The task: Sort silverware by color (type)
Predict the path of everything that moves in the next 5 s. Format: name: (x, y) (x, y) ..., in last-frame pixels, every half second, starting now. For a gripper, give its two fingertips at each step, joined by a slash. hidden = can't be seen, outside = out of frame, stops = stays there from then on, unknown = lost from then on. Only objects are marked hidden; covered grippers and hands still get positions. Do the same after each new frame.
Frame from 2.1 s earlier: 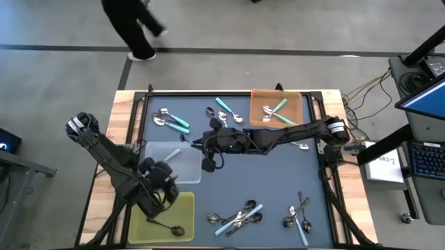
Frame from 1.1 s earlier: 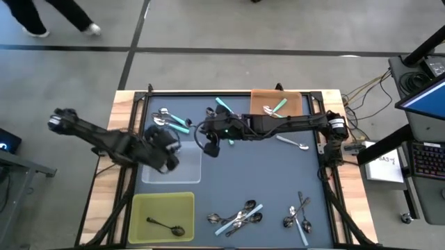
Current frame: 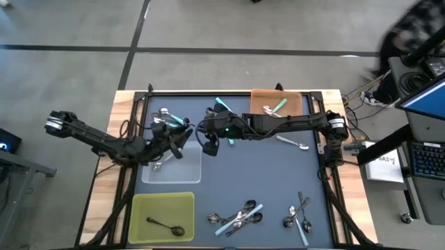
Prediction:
light blue handled spoon: (191, 125) (189, 125) (180, 135) (171, 146) (161, 152) (177, 167) (181, 171) stops
robot's left gripper: (191, 125)/(193, 129) (193, 120)/(195, 122) (191, 120)/(191, 120) (182, 143)/(182, 143) (166, 150)/(166, 150) (168, 160)/(169, 164) (174, 166)/(174, 170) (169, 180)/(167, 184) stops
robot's right gripper: (198, 128)/(199, 127) (197, 128)/(198, 127) (202, 134)/(203, 129) (234, 147)/(237, 141) (238, 173)/(242, 169) (235, 202)/(239, 198) (241, 221)/(244, 217) (231, 221)/(232, 216) (228, 228)/(228, 222) (228, 224)/(228, 222) (224, 222)/(224, 221)

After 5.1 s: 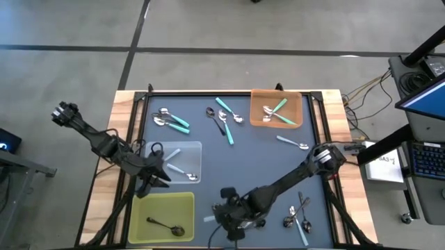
light blue handled spoon: (222, 217) (208, 165) (201, 158) (195, 151) (190, 147) (182, 150) (175, 159) (174, 163) (172, 166) stops
robot's left gripper: (171, 181)/(170, 186) (187, 167)/(188, 171) (189, 151)/(191, 155) (187, 142)/(189, 145) (188, 144)/(189, 145) (184, 146)/(185, 147) (174, 154)/(175, 155) (167, 155)/(171, 160) (157, 153)/(161, 159) stops
robot's right gripper: (221, 216)/(221, 216) (209, 166)/(209, 165) (197, 147)/(197, 146) (192, 147)/(192, 147) (191, 149)/(192, 148) (211, 160)/(214, 152) (231, 168)/(234, 162) (237, 185)/(240, 178) (243, 207)/(246, 201) (228, 215)/(232, 210) (225, 214)/(230, 210)

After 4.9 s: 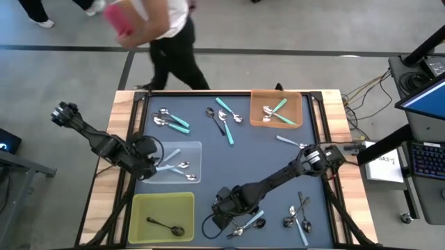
black metal spoon: (227, 217) (227, 217) (227, 214) (227, 212) (226, 202) (219, 169) (211, 162) (203, 156) hidden hidden hidden
robot's left gripper: (157, 152)/(159, 158) (156, 151)/(158, 156) (156, 150)/(158, 155) (156, 150)/(158, 156) (165, 154)/(167, 160) (185, 162)/(188, 168) (202, 154)/(206, 160) (206, 150)/(211, 155) (209, 153)/(209, 153) (203, 161)/(203, 161) (171, 211)/(171, 211)
robot's right gripper: (225, 215)/(230, 210) (227, 215)/(231, 210) (228, 205)/(230, 200) (231, 202)/(233, 198) (230, 196)/(230, 196) (215, 159)/(215, 159) (199, 149)/(199, 149) (196, 147)/(196, 147) (196, 151)/(196, 151) (213, 153)/(216, 146) (238, 159)/(242, 154)

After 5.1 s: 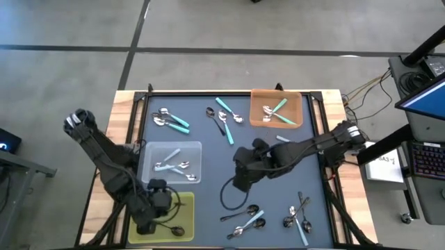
black metal spoon: (240, 213) hidden hidden hidden hidden hidden (200, 174) (196, 159) (192, 158) (190, 161) (190, 162)
robot's left gripper: (167, 215)/(167, 215) (153, 228)/(153, 228) (152, 227)/(152, 231) (148, 227)/(147, 232) (147, 226)/(146, 231) (174, 203)/(174, 209) (183, 183)/(185, 188) (183, 159)/(186, 163) stops
robot's right gripper: (239, 166)/(242, 161) (243, 198)/(245, 192) (245, 214)/(245, 208) (239, 217)/(237, 213) (237, 212)/(236, 210) (234, 209)/(234, 209) (209, 176)/(209, 176) (196, 153)/(196, 153) (192, 155)/(192, 155) stops

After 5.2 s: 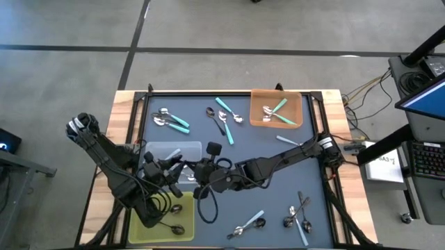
black metal spoon: (189, 163) (186, 165) (180, 178) (169, 201) (163, 213) (164, 218) (166, 221) stops
robot's left gripper: (183, 155)/(186, 159) (186, 158)/(186, 158) (187, 174)/(187, 174) (171, 202)/(171, 202) (161, 218)/(161, 218) (164, 213)/(163, 216) (174, 195)/(173, 202) (171, 188)/(171, 195) (173, 183)/(174, 190) (176, 177)/(178, 184) (187, 180)/(190, 186)
robot's right gripper: (188, 163)/(188, 162) (189, 162)/(189, 161) (204, 172)/(206, 164) (224, 176)/(225, 170) (242, 198)/(243, 194) (248, 210)/(248, 203) (253, 217)/(251, 211) (250, 221)/(248, 216) (247, 217)/(247, 217) (237, 193)/(237, 193) (203, 165)/(203, 165)

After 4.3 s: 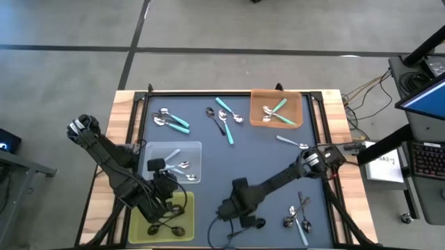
light blue handled spoon: hidden hidden hidden (188, 160) (188, 160) (188, 161) (177, 157) (168, 160) (167, 165) (171, 171) (172, 173)
robot's left gripper: (176, 178)/(178, 184) (180, 176)/(183, 182) (197, 178)/(200, 183) (196, 162)/(199, 167) (197, 159)/(198, 161) (197, 161)/(198, 161) (191, 160)/(191, 161) (173, 167)/(173, 167) (165, 169)/(166, 172) (166, 167)/(168, 176) (169, 165)/(170, 175)
robot's right gripper: (244, 204)/(243, 204) (218, 178)/(218, 178) (194, 160)/(194, 159) (189, 159)/(189, 159) (188, 160)/(188, 159) (192, 163)/(193, 157) (212, 164)/(213, 156) (225, 180)/(226, 173) (232, 193)/(233, 185) (248, 211)/(248, 204) (248, 229)/(246, 222)

